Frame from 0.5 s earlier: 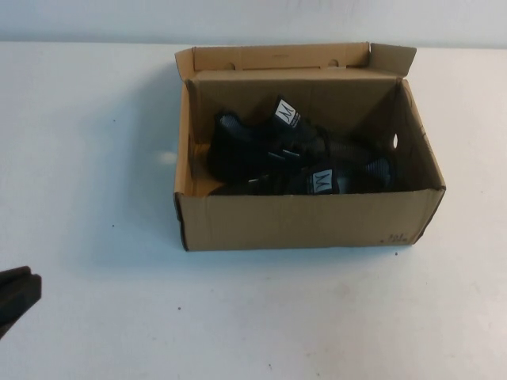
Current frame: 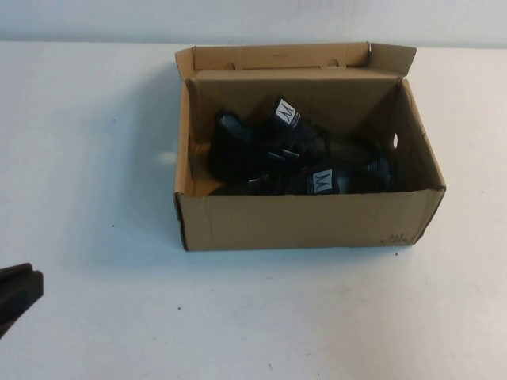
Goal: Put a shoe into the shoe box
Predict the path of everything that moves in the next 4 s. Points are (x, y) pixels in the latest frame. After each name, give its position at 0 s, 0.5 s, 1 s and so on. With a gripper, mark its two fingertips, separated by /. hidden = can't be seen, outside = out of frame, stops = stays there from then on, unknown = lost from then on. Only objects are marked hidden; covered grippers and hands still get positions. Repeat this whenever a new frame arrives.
robot's left gripper: (35, 281)/(35, 281) (33, 283)/(33, 283) outside outside stops

